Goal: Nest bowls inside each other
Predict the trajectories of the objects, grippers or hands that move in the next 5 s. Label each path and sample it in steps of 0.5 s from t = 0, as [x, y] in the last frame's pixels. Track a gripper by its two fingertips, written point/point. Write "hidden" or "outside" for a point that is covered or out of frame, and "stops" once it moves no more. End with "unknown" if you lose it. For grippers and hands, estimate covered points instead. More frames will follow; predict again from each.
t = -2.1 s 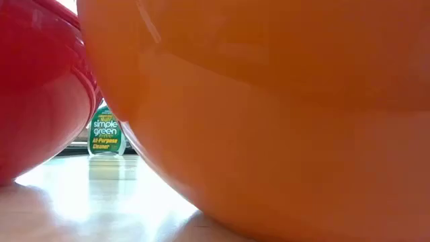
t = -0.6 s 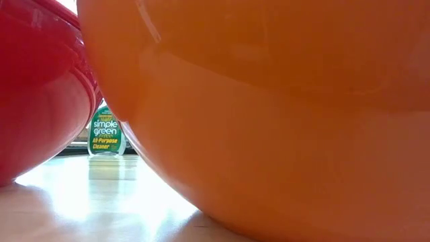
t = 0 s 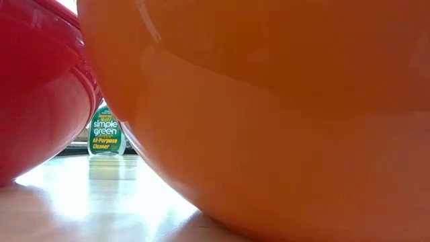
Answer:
orange bowl: [275, 104] [275, 104] [275, 104] [275, 104] [275, 104] [275, 104] [280, 104] [290, 102] [292, 95] [240, 59] [122, 2]
left gripper: outside outside outside outside outside outside outside outside [84, 34]/[103, 0] [84, 31]/[101, 0] [84, 20]/[101, 0]
right gripper: outside outside outside outside outside outside outside outside outside [235, 27]/[245, 33] [157, 2]/[164, 5]

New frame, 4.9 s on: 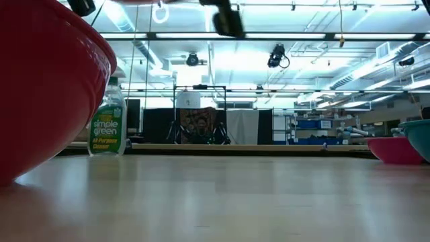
orange bowl: [134, 0] [73, 8] [48, 38] hidden hidden hidden hidden hidden hidden hidden hidden
lime green bowl: hidden hidden hidden hidden hidden hidden hidden hidden hidden [202, 113] [187, 101]
left gripper: [84, 20]/[101, 0] outside outside [81, 27]/[104, 0] [83, 27]/[96, 0] [86, 27]/[99, 0] [104, 14]/[101, 0] [125, 21]/[116, 14] [141, 48]/[142, 36] [153, 70]/[161, 57] [146, 76]/[157, 67]
right gripper: [168, 0]/[176, 3] [111, 10]/[118, 16] [87, 25]/[94, 32] [82, 17]/[109, 45] [226, 6]/[252, 32] [363, 45]/[381, 39] [423, 76]/[429, 58] [386, 87]/[388, 75] [314, 92]/[319, 87] [253, 94]/[260, 97] [237, 86]/[244, 93]

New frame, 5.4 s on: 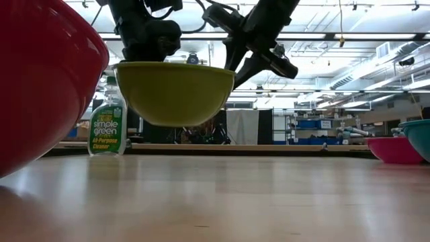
lime green bowl: [175, 91] [136, 52] hidden hidden hidden hidden hidden hidden hidden hidden hidden
teal bowl: [420, 138] [420, 138] [420, 138] [420, 138] [420, 138] [420, 138] [419, 138] [416, 140] [415, 141] [416, 140] [391, 143]
left gripper: [140, 81]/[153, 75] [114, 34]/[128, 28] [54, 27]/[67, 20] [50, 42]/[63, 35] [47, 47]/[60, 40] [47, 51]/[65, 45] [49, 55]/[71, 49] [50, 57]/[74, 50] [50, 57]/[74, 50] [50, 54]/[74, 48] [125, 40]/[131, 21]
right gripper: [224, 79]/[232, 90] [228, 26]/[245, 44] [241, 34]/[256, 48] [254, 46]/[267, 61] [304, 67]/[309, 77] [353, 86]/[369, 86] [399, 112]/[417, 107] [410, 131]/[424, 127] [388, 122]/[409, 119] [396, 133]/[417, 128] [381, 127]/[390, 128]

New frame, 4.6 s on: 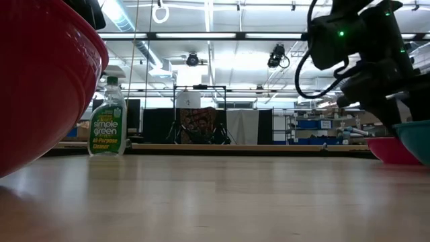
teal bowl: [417, 140] [384, 143] [270, 113] [243, 102] [236, 96] [215, 83] [154, 46] hidden hidden hidden hidden
left gripper: [50, 54]/[74, 47] [143, 37]/[146, 15] [186, 76]/[200, 55] [202, 85]/[216, 71] [199, 92]/[206, 87] [183, 80]/[191, 75] [128, 35]/[138, 29] [100, 39]/[113, 32] [73, 44]/[89, 35] [66, 52]/[81, 40] [111, 30]/[145, 26]
right gripper: [399, 137]/[420, 131] [376, 125]/[383, 128] [300, 103]/[305, 105] [277, 94]/[284, 97] [269, 88]/[276, 95] [254, 70]/[268, 89] [246, 36]/[265, 59] [246, 34]/[264, 57] [245, 32]/[263, 55] [287, 59]/[305, 73] [355, 108]/[372, 106]

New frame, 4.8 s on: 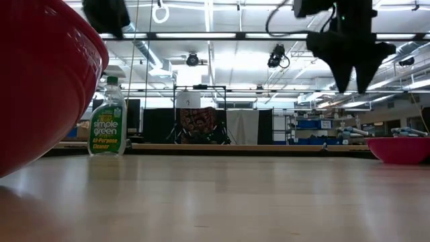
small pink bowl: [399, 150] [399, 150] [396, 146] [383, 148] [370, 150] [370, 150] [371, 150] [313, 137] [253, 113] [225, 92] [219, 87]
left gripper: [97, 34]/[122, 38] [131, 24]/[179, 8] [126, 26]/[171, 10] [123, 23]/[166, 6] [120, 20]/[161, 3] [119, 20]/[161, 3] [122, 17]/[157, 1] [160, 39]/[180, 23] [189, 65]/[205, 50] [196, 83]/[216, 69] [197, 96]/[214, 86]
right gripper: [341, 93]/[361, 94] [376, 129]/[388, 124] [382, 149]/[387, 147] [365, 136]/[370, 135] [349, 123]/[353, 122] [363, 138]/[369, 136] [368, 144]/[375, 143] [321, 135]/[327, 135] [271, 115]/[276, 117] [244, 96]/[249, 100] [238, 89]/[242, 99]

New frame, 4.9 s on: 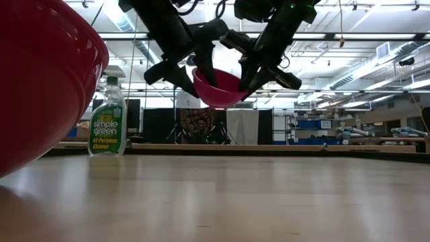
small pink bowl: [220, 88] [213, 83] [205, 77] hidden hidden hidden hidden hidden hidden hidden hidden
left gripper: [199, 97]/[216, 87] [191, 92]/[204, 83] [183, 87]/[191, 79] [88, 31]/[99, 24] [42, 40]/[52, 33] [38, 45]/[50, 37] [39, 46]/[55, 37] [40, 43]/[60, 32] [46, 38]/[69, 24] [67, 35]/[97, 15] [97, 31]/[134, 7]
right gripper: [239, 92]/[242, 101] [233, 77]/[243, 91] [227, 62]/[245, 82] [246, 30]/[263, 51] [242, 37]/[260, 59] [237, 34]/[255, 58] [234, 27]/[251, 54] [232, 22]/[248, 50] [232, 20]/[247, 49] [234, 12]/[248, 34] [247, 0]/[259, 8]

